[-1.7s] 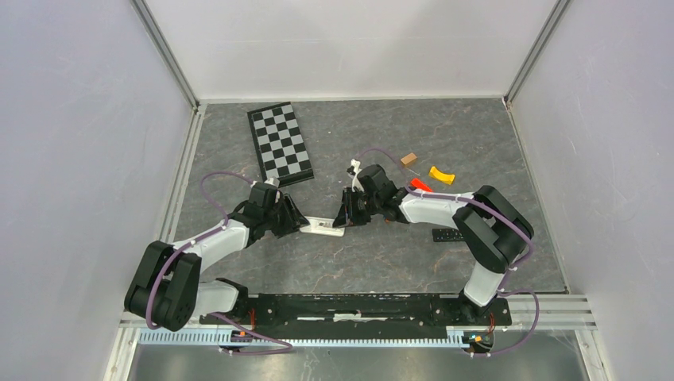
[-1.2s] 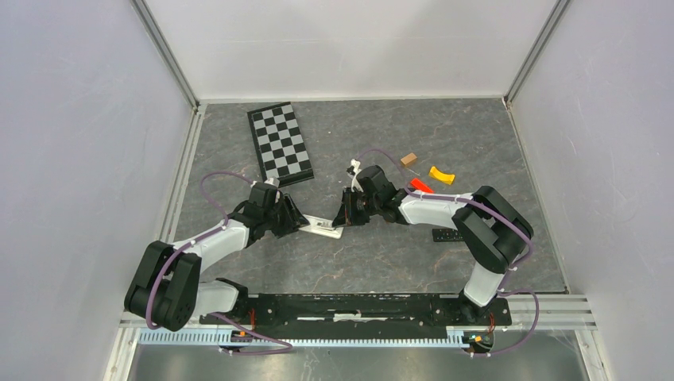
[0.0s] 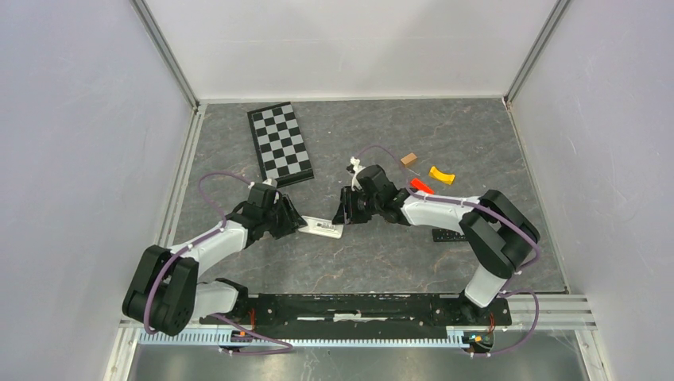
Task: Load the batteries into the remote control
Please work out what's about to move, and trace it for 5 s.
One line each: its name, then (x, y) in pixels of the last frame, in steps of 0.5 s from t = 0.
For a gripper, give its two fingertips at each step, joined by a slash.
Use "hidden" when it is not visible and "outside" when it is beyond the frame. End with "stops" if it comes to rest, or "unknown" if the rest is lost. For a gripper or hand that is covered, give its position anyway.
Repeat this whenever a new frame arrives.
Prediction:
white remote control: (320, 226) (320, 226) (320, 226) (320, 226) (321, 224) (345, 202) (374, 178) stops
robot's left gripper: (295, 229)/(306, 224) (295, 229)/(306, 223) (294, 229)/(306, 223) (280, 221)/(299, 211) (247, 211)/(271, 196) (242, 212)/(266, 196) (250, 212)/(274, 198) (253, 208)/(278, 196) (263, 207)/(289, 200) stops
robot's right gripper: (334, 222)/(340, 222) (331, 227)/(332, 227) (329, 227)/(332, 226) (320, 226)/(335, 205) (321, 235)/(327, 215) (337, 207)/(346, 198) (370, 177)/(383, 175) (372, 171)/(398, 166) (441, 198)/(469, 208) (458, 221)/(479, 243) (459, 227)/(473, 246)

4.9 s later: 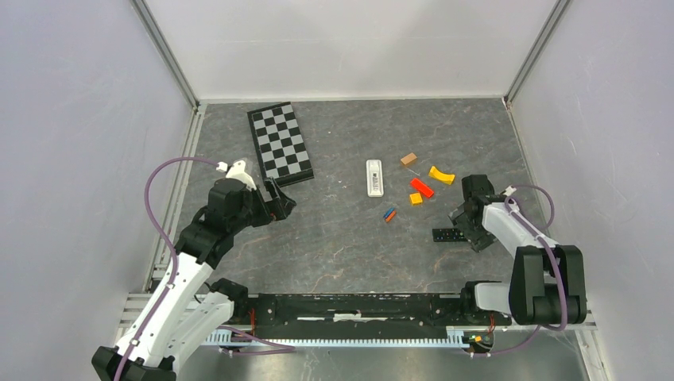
black remote control: (459, 235) (460, 236) (441, 232) (393, 237) (367, 230) (363, 211) (358, 181) (361, 163) (363, 163) (362, 159) (362, 153)
robot's left gripper: (268, 209)/(293, 202) (270, 209)/(295, 203) (299, 216)/(319, 213) (337, 238)/(355, 238) (354, 242)/(363, 241) (359, 240)/(359, 240) (348, 197)/(349, 197) (341, 162)/(342, 162) (338, 153)/(344, 166) (320, 149)/(349, 168) (347, 158)/(357, 156)
robot's right gripper: (457, 226)/(473, 247) (463, 231)/(470, 240) (440, 227)/(447, 236) (390, 230)/(398, 238) (365, 221)/(373, 228) (357, 195)/(381, 204) (359, 172)/(380, 174) (362, 156)/(372, 164) (366, 162)/(367, 164) (377, 150)/(378, 151) (379, 151)/(380, 151)

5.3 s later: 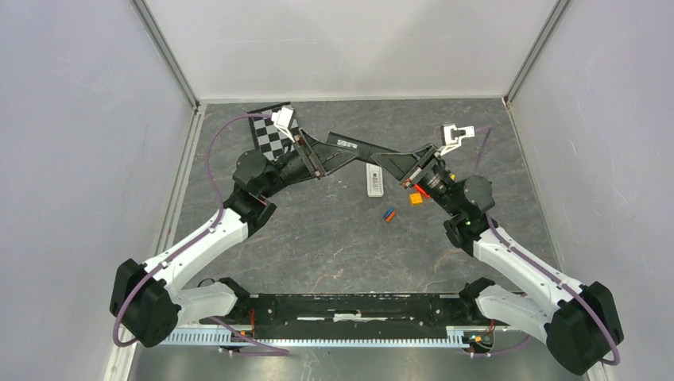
black remote control: (362, 149) (358, 161) (353, 172) (340, 176) (334, 177) (329, 179) (321, 186) (313, 197) (324, 202) (332, 203) (331, 209)
black battery cover: (382, 156) (378, 168) (371, 180) (359, 183) (353, 185) (351, 192) (358, 225) (370, 252) stops
robot's left gripper: (357, 152)/(359, 150) (356, 156)/(356, 155) (353, 171)/(354, 170) (336, 173)/(337, 173) (332, 177)/(334, 177) (331, 180)/(332, 179) (326, 188)/(328, 187) (314, 195)/(316, 195) (325, 200)/(326, 200) (332, 203)/(333, 204) (333, 210)/(334, 212)
robot's right gripper: (372, 154)/(372, 154) (365, 159)/(365, 159) (367, 178)/(369, 179) (366, 185)/(369, 185) (357, 191)/(360, 191) (355, 194)/(356, 194) (351, 196)/(351, 196) (357, 212)/(367, 213) (391, 211)/(400, 210) (365, 216)/(377, 198) (350, 236)/(350, 219)

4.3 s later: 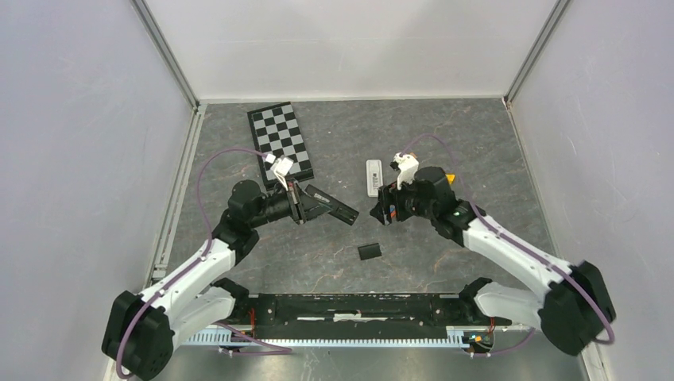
black remote control: (332, 205) (331, 205) (331, 212) (330, 210) (324, 205) (317, 203) (314, 203) stops
robot's left gripper: (332, 204)/(333, 205) (334, 207)/(334, 209) (334, 213)/(334, 215) (336, 197)/(336, 202) (332, 189)/(333, 190) (319, 188)/(321, 189) stops
robot's right gripper: (371, 212)/(388, 202) (353, 230)/(356, 207) (343, 238)/(340, 221) (334, 221)/(334, 220) (337, 214)/(346, 194) (375, 188)/(403, 179) (384, 201)/(412, 193) (397, 210)/(425, 208) (394, 213)/(402, 213) (390, 215)/(400, 217) (384, 211)/(394, 212)

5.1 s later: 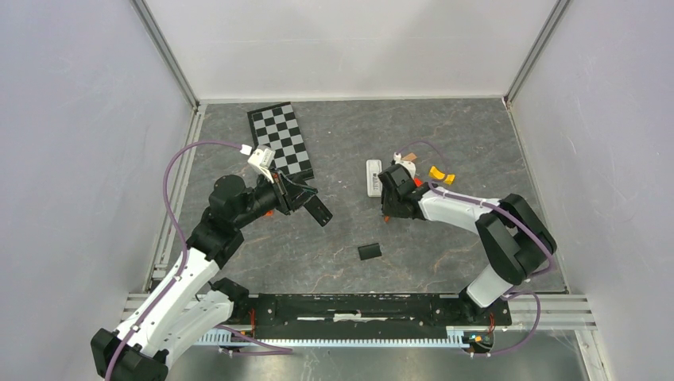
black remote control: (311, 202) (311, 202) (311, 202) (311, 202) (311, 203) (312, 204) (323, 208) (332, 205) (334, 201) stops
orange battery: (389, 217) hidden hidden hidden hidden (395, 216) (388, 198) (354, 190) (348, 198) (344, 206) (343, 207)
robot's left gripper: (313, 187)/(316, 188) (313, 187)/(315, 188) (313, 188)/(315, 189) (313, 188)/(315, 189) (313, 188)/(315, 189) (315, 189)/(317, 190) (327, 195)/(329, 196) (335, 191)/(336, 191) (338, 186)/(338, 185) (337, 182)/(337, 181) (336, 181)/(336, 180)
robot's right gripper: (383, 210)/(393, 211) (387, 214)/(396, 215) (389, 218)/(399, 217) (394, 216)/(400, 215) (394, 216)/(398, 216) (397, 213)/(397, 213) (388, 196)/(388, 196) (353, 184)/(353, 184) (344, 198)/(344, 198) (343, 204)/(343, 204) (342, 208)/(343, 206)

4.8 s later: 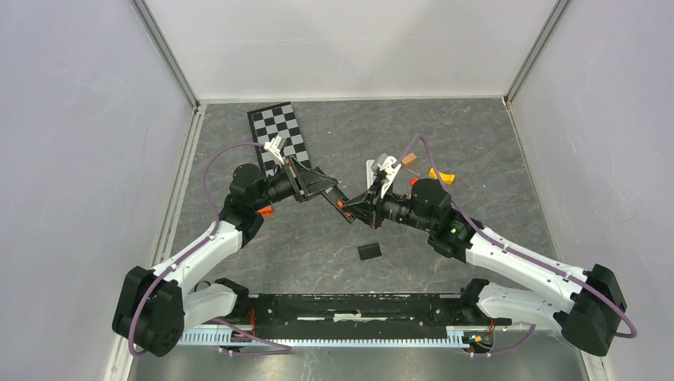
black remote control: (334, 198) (332, 194) (330, 190) (329, 187) (328, 186) (325, 190) (322, 194) (314, 201) (314, 202) (314, 203) (319, 206)
orange battery: (343, 208) (343, 205) (342, 201) (341, 198) hidden hidden hidden (325, 212) (324, 214) (323, 216) (328, 218)
robot's left gripper: (336, 182)/(337, 181) (335, 179)/(335, 178) (332, 173)/(332, 173) (330, 170)/(330, 170) (330, 171)/(330, 170) (328, 168)/(328, 168) (327, 173)/(328, 174) (313, 185)/(315, 185) (313, 187)/(315, 187) stops
robot's right gripper: (342, 206)/(343, 206) (341, 211)/(346, 203) (345, 200)/(363, 187) (332, 201)/(343, 203) (327, 195)/(333, 199) (327, 196)/(329, 198) (342, 193)/(353, 191) (387, 199)/(402, 198) (390, 215)/(400, 213) (388, 213)/(393, 212) (388, 211)/(388, 211)

